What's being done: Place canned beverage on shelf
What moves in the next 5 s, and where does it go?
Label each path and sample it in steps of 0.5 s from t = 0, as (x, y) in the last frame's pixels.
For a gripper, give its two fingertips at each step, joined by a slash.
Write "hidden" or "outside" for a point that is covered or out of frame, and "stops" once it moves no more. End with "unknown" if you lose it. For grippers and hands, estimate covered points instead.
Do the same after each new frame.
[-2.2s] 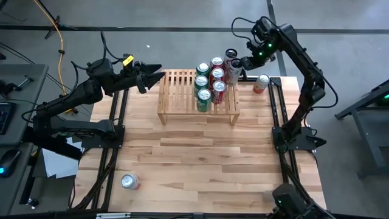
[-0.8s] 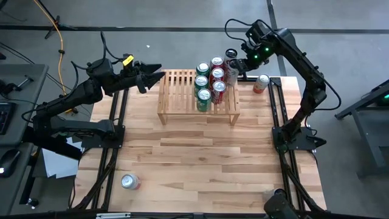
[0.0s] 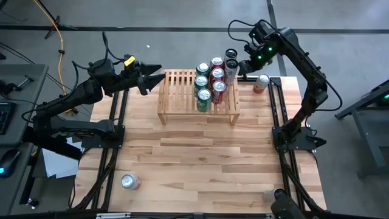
silver and pink can: (131, 182) (131, 182) (131, 182) (131, 182) (131, 182) (131, 182) (131, 182) (131, 182) (131, 182) (132, 182) (137, 165)
robot's left gripper: (162, 66)/(166, 75) (162, 66)/(166, 76) (162, 67)/(166, 78) (162, 67)/(166, 78) (163, 71)/(166, 82) (137, 131)/(143, 145) (123, 163)/(130, 178) (125, 170)/(129, 188) (123, 171)/(126, 188) (128, 169)/(132, 186) (130, 169)/(132, 182)
robot's right gripper: (244, 74)/(244, 74) (253, 79)/(253, 79) (243, 82)/(243, 82) (232, 87)/(232, 83) (231, 94)/(230, 82) (230, 89)/(232, 76) (230, 89)/(234, 76) stops

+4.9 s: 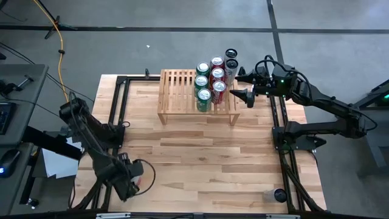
silver and pink can: (131, 179) (153, 126) (169, 96) (176, 87) stops
robot's left gripper: (129, 170)/(131, 182) (145, 129)/(149, 139) (161, 79)/(168, 89) (169, 80)/(176, 89) (170, 80)/(178, 91) (171, 77)/(179, 88) (171, 61)/(180, 73) (169, 47)/(178, 60) (171, 59)/(176, 71) (163, 62)/(165, 73) (163, 62)/(165, 74)
robot's right gripper: (230, 90)/(234, 78) (230, 90)/(234, 79) (230, 83)/(236, 76) (230, 83)/(236, 79) (228, 84)/(234, 80) (228, 84)/(234, 80) (228, 82)/(234, 78) (229, 76)/(235, 72) (229, 77)/(235, 72) (231, 67)/(237, 63) (260, 50)/(273, 55)

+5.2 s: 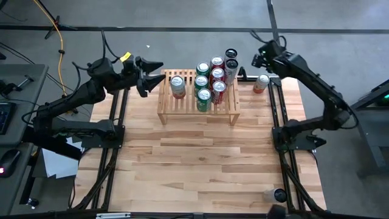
silver and pink can: (261, 84) (261, 84) (261, 84) (261, 84) (258, 83) hidden hidden (208, 43) (193, 59) (184, 70) (186, 72)
robot's right gripper: (261, 62)/(275, 67) (259, 73)/(274, 75) (258, 72)/(272, 76) (258, 77)/(270, 82) (255, 80)/(265, 83) (261, 67)/(271, 70) (251, 31)/(261, 32) (191, 48)/(199, 42) (179, 65)/(187, 58) (182, 72)/(190, 66) (183, 75)/(191, 68)

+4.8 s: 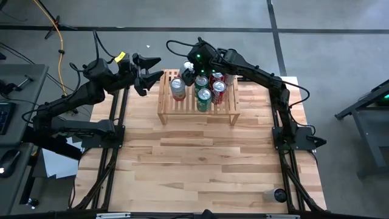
silver and pink can: (186, 71) (186, 72) (186, 73) (186, 73) (186, 73) (185, 74) (185, 74) (185, 74) (187, 81) stops
robot's left gripper: (161, 59)/(164, 71) (161, 59)/(164, 71) (162, 60)/(171, 67) (171, 66)/(172, 67) (176, 71)/(176, 71) (177, 72)/(177, 72) (178, 73)/(178, 73) (180, 75)/(180, 75) (180, 75)/(180, 75) (168, 57)/(168, 57) (164, 70)/(164, 70)
robot's right gripper: (184, 74)/(191, 68) (183, 76)/(191, 68) (183, 76)/(190, 69) (182, 76)/(190, 69) (182, 77)/(190, 69) (182, 76)/(190, 69) (182, 77)/(190, 69) (182, 77)/(190, 69) (181, 77)/(191, 68) (177, 63)/(187, 54) (195, 71)/(201, 60)

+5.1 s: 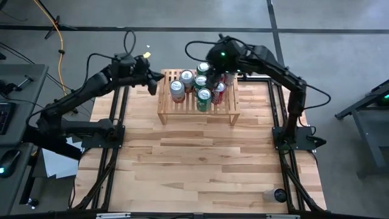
silver and pink can: (177, 92) (177, 92) (177, 92) (183, 93) (185, 94) stops
robot's left gripper: (164, 75)/(164, 75) (162, 87)/(162, 87) (167, 89)/(167, 89) (175, 97)/(175, 97) (178, 98)/(178, 98) (177, 97)/(177, 97) (168, 89)/(168, 89) (168, 88)/(168, 88) (168, 87)/(168, 87) (168, 90)/(168, 90) (168, 90)/(168, 90)
robot's right gripper: (205, 71)/(209, 64) (236, 79)/(237, 78) (244, 86)/(244, 86) (242, 85)/(242, 85) (242, 85)/(242, 85) (242, 85)/(242, 85) (237, 97)/(238, 96) (238, 115)/(239, 105) (254, 149)/(262, 144) (267, 194)/(284, 188) (275, 202)/(290, 192)

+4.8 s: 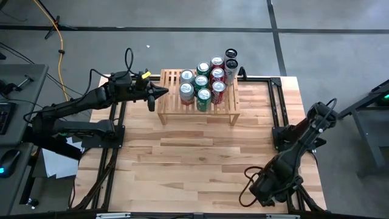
tall silver can with black lid: hidden (275, 195) hidden (233, 165) (215, 141) (200, 125) (196, 125) (190, 123) (185, 104) (176, 104) (191, 97)
robot's left gripper: (168, 90)/(168, 90) (168, 90)/(168, 90) (169, 87)/(169, 87) (171, 81)/(171, 86) (182, 99)/(177, 112) (191, 114)/(186, 131) (195, 123)/(190, 136) (189, 120)/(186, 130) (184, 107)/(182, 116) (182, 112)/(172, 115) (194, 101)/(192, 109)
robot's right gripper: (274, 205)/(290, 196) (273, 204)/(287, 193) (276, 205)/(284, 197) (252, 183)/(256, 173) (229, 149)/(232, 139) (213, 134)/(214, 123) (207, 133)/(208, 122) (209, 133)/(211, 119) (225, 134)/(233, 118) (201, 119)/(204, 103) (202, 112)/(206, 97)

